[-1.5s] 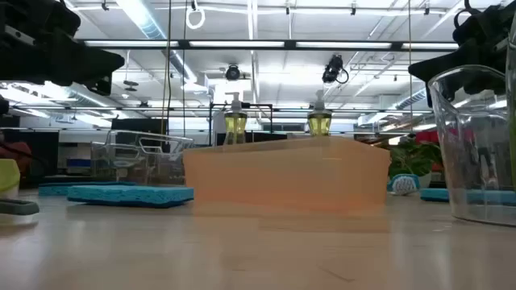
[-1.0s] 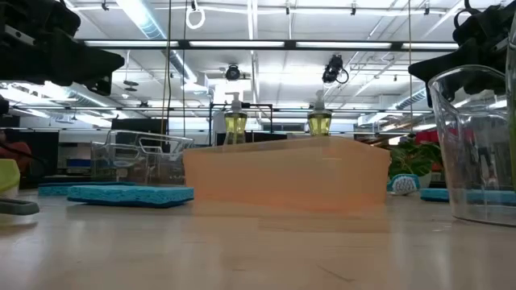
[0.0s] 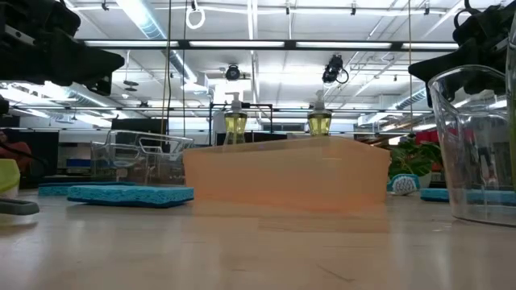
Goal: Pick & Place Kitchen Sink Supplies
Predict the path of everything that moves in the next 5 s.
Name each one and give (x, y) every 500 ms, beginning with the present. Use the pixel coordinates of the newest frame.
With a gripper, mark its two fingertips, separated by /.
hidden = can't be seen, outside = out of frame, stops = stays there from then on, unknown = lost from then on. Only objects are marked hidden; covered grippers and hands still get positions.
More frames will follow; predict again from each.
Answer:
robot's left gripper: (122, 61)/(118, 59) (122, 61)/(118, 59) (122, 61)/(118, 59) (122, 61)/(118, 59) (125, 61)/(122, 59) (126, 48)/(123, 45) (121, 1)/outside outside outside outside outside
robot's right gripper: (412, 69)/(411, 70) (412, 69)/(411, 70) (412, 69)/(411, 70) (412, 69)/(411, 70) (412, 69)/(411, 70) (412, 51)/(411, 52) (407, 35)/(406, 36) (411, 13)/(411, 14) outside outside outside

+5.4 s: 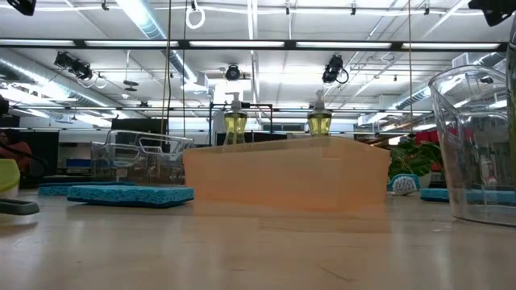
robot's right gripper: (472, 7)/(472, 7) (472, 7)/(472, 7) (472, 6)/(471, 7) (472, 6)/(471, 7) (472, 6)/(471, 7) outside (427, 22)/(427, 23) (404, 40)/(405, 43) (367, 36)/(372, 46) (337, 58)/(346, 64) (324, 74)/(337, 78)

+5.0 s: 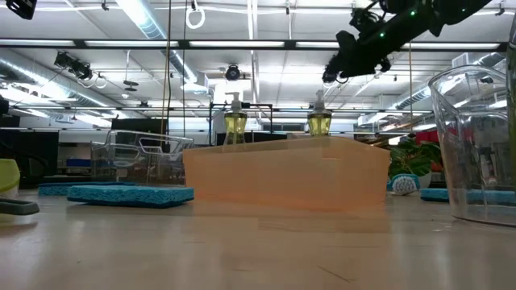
robot's right gripper: (324, 74)/(337, 78) (322, 79)/(333, 83) (324, 87)/(334, 91) (319, 95)/(330, 100) (312, 99)/(324, 103) (310, 104)/(323, 110) (307, 105)/(318, 110) (306, 107)/(318, 112) (308, 108)/(315, 111) stops

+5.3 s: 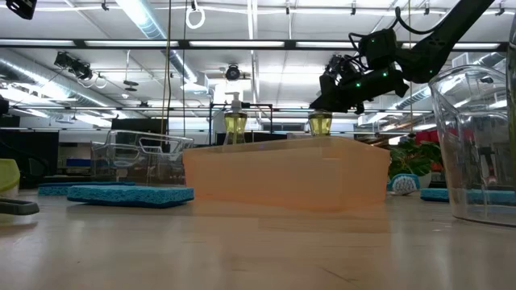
yellow soap pump bottle: (320, 143) (320, 143) (320, 143) (320, 143) (319, 130) (313, 105) (303, 88) (293, 76) (286, 70) (279, 77) (268, 98)
robot's right gripper: (309, 108)/(314, 111) (309, 108)/(314, 111) (309, 108)/(314, 110) (310, 107)/(314, 109) (311, 92)/(316, 95) (305, 60)/(309, 64) (295, 44)/(298, 48) (286, 24)/(287, 30) (283, 8)/(282, 16) (272, 16)/(270, 23) (258, 32)/(257, 39)

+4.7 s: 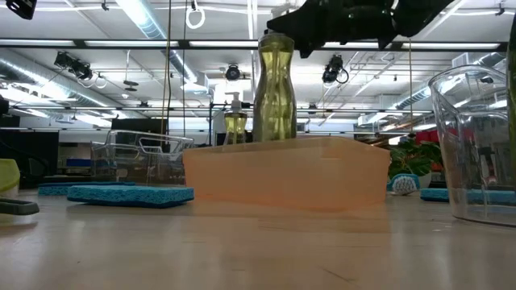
yellow soap pump bottle: (275, 86) (263, 106) (260, 124) (261, 126) stops
robot's right gripper: (267, 22)/(265, 29) (255, 40)/(254, 46) (251, 59)/(250, 63) (250, 60)/(249, 66) (250, 61)/(250, 69) (253, 52)/(254, 64) (268, 42)/(267, 55) (284, 52)/(288, 61) (302, 93)/(309, 98) (324, 124)/(336, 125) (346, 146)/(362, 146)

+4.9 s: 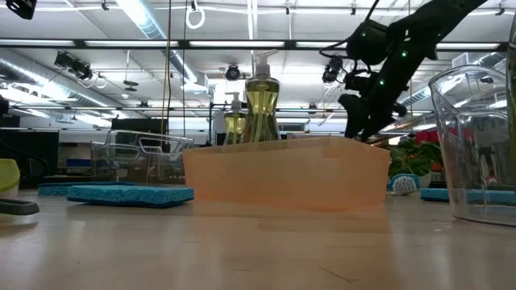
teal dish brush: (376, 185) (376, 185) (376, 185) (376, 185) (376, 185) (373, 184) (363, 152) (377, 126) (377, 113) (397, 86) (416, 59)
robot's right gripper: (344, 141)/(360, 141) (351, 164)/(366, 161) (356, 181)/(373, 177) (364, 193)/(381, 189) (368, 194)/(377, 193) (370, 191)/(371, 191) (360, 156)/(360, 156) (376, 131)/(376, 131) (377, 116)/(377, 117) (383, 93)/(383, 93) (405, 65)/(405, 66)

